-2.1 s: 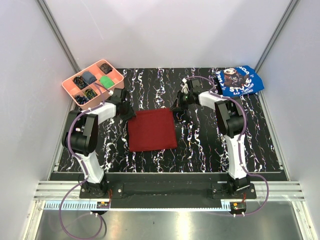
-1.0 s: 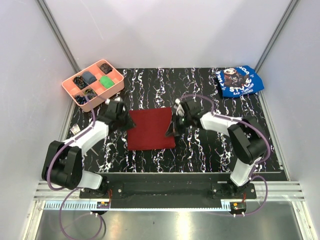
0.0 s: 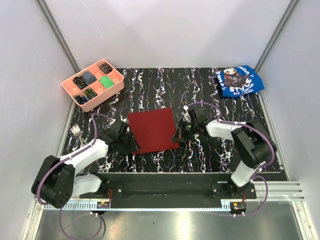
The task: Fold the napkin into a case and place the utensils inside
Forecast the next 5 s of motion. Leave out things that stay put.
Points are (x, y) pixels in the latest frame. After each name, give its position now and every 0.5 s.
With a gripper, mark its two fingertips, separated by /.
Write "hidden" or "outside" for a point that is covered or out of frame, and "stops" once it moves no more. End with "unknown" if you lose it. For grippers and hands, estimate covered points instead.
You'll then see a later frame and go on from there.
dark red cloth napkin: (153, 130) (156, 133) (157, 140) (158, 138) (163, 136) (166, 138) stops
left gripper: (134, 151)/(139, 149) (151, 158)/(156, 156) (165, 148)/(171, 146) (143, 138)/(148, 137) (151, 146)/(157, 145) (159, 152)/(166, 152) (155, 162)/(160, 162) (150, 160)/(158, 160) (150, 162)/(156, 162) (151, 163)/(157, 163) (153, 165)/(158, 163)
right gripper: (172, 140)/(178, 142) (184, 130)/(188, 133) (184, 114)/(190, 117) (174, 138)/(179, 139) (180, 126)/(185, 128) (187, 135)/(193, 137) (191, 140)/(197, 143) (192, 140)/(197, 143) (195, 142)/(200, 145) stops

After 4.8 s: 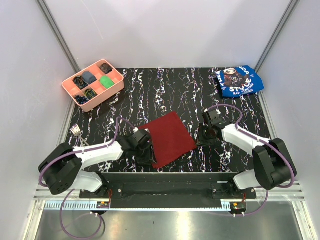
left gripper: (151, 164)/(157, 163) (157, 166)/(161, 165) (162, 169)/(166, 168) (153, 158)/(160, 155) (138, 148)/(143, 145) (137, 147)/(141, 144) (136, 146)/(140, 143) (135, 141)/(140, 138) (138, 140)/(145, 136) stops
right gripper: (195, 144)/(199, 145) (197, 143)/(200, 145) (198, 143)/(201, 144) (191, 132)/(194, 134) (168, 128)/(171, 129) (154, 126)/(158, 127) (149, 132)/(153, 131) (149, 137)/(153, 135) (153, 142)/(161, 140) (161, 153)/(169, 151) (164, 161)/(172, 158)

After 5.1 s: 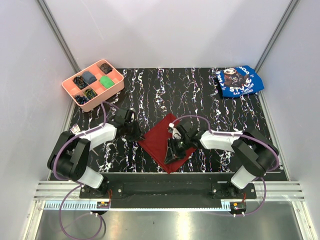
right gripper: (165, 163)/(173, 160) (167, 165)/(173, 164) (168, 170)/(174, 169) (170, 169)/(176, 168) (167, 165)/(174, 164) (166, 137)/(174, 138) (163, 120)/(170, 120) (166, 119)/(173, 119) (170, 112)/(177, 114) (180, 133)/(187, 135) (178, 129)/(184, 129)

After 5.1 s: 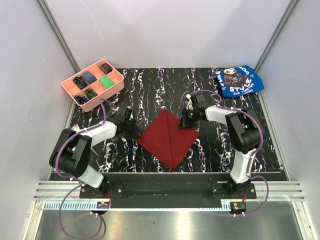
dark red cloth napkin: (169, 139) (169, 136) (169, 136) (170, 136) (170, 136) (170, 135) (170, 135) (166, 136) (156, 140) (145, 144) (139, 147)
left gripper: (136, 139)/(141, 136) (135, 137)/(143, 134) (138, 139)/(145, 135) (138, 140)/(144, 136) (138, 140)/(142, 136) (137, 137)/(141, 134) (136, 135)/(140, 132) (137, 132)/(141, 130) (143, 129)/(147, 127) (150, 126)/(154, 124) (153, 123)/(158, 121)
right gripper: (178, 128)/(183, 128) (177, 127)/(183, 127) (169, 143)/(175, 149) (163, 153)/(172, 160) (160, 159)/(171, 167) (160, 159)/(169, 166) (161, 158)/(168, 164) (161, 158)/(167, 163) (159, 159)/(166, 163) (158, 160)/(164, 162) (160, 156)/(165, 157)

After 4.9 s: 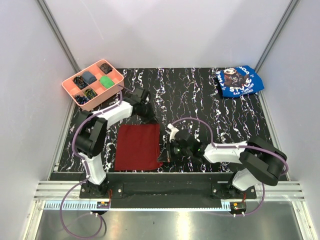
dark red cloth napkin: (138, 147) (142, 147) (146, 146) (146, 146) (146, 146) (146, 146) (146, 146) (148, 146) (151, 146) (154, 145) (155, 144)
left gripper: (154, 124)/(158, 122) (152, 122)/(158, 119) (154, 133)/(162, 130) (161, 151)/(167, 149) (165, 161)/(169, 159) (165, 161)/(169, 160) (165, 162)/(168, 161) (166, 162)/(169, 161) (166, 159)/(171, 157) (155, 146)/(162, 144) (139, 129)/(147, 126)
right gripper: (158, 160)/(163, 162) (165, 145)/(170, 147) (170, 131)/(176, 133) (170, 130)/(175, 132) (170, 130)/(174, 131) (169, 128)/(174, 129) (170, 127)/(174, 129) (172, 127)/(175, 128) (175, 128)/(179, 129) (177, 128)/(181, 129) (179, 126)/(182, 127)

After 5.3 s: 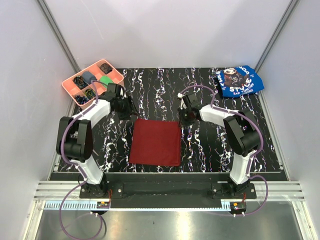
dark red cloth napkin: (156, 143) (158, 142) (158, 141) (160, 140) (162, 140) (163, 141) (167, 141) (170, 141) (169, 141) stops
left gripper: (130, 119)/(138, 115) (133, 122)/(140, 119) (135, 121)/(140, 119) (125, 121)/(130, 117) (109, 121)/(117, 115) (118, 130)/(125, 125) (115, 130)/(122, 125) (109, 129)/(116, 124) (110, 128)/(117, 123) (118, 129)/(128, 125) (126, 131)/(137, 127)
right gripper: (179, 125)/(183, 125) (181, 124)/(185, 125) (181, 123)/(185, 124) (175, 123)/(179, 124) (163, 128)/(171, 128) (170, 150)/(178, 151) (157, 148)/(164, 148) (137, 145)/(143, 144) (139, 146)/(145, 145) (143, 143)/(148, 142) (146, 140)/(150, 140)

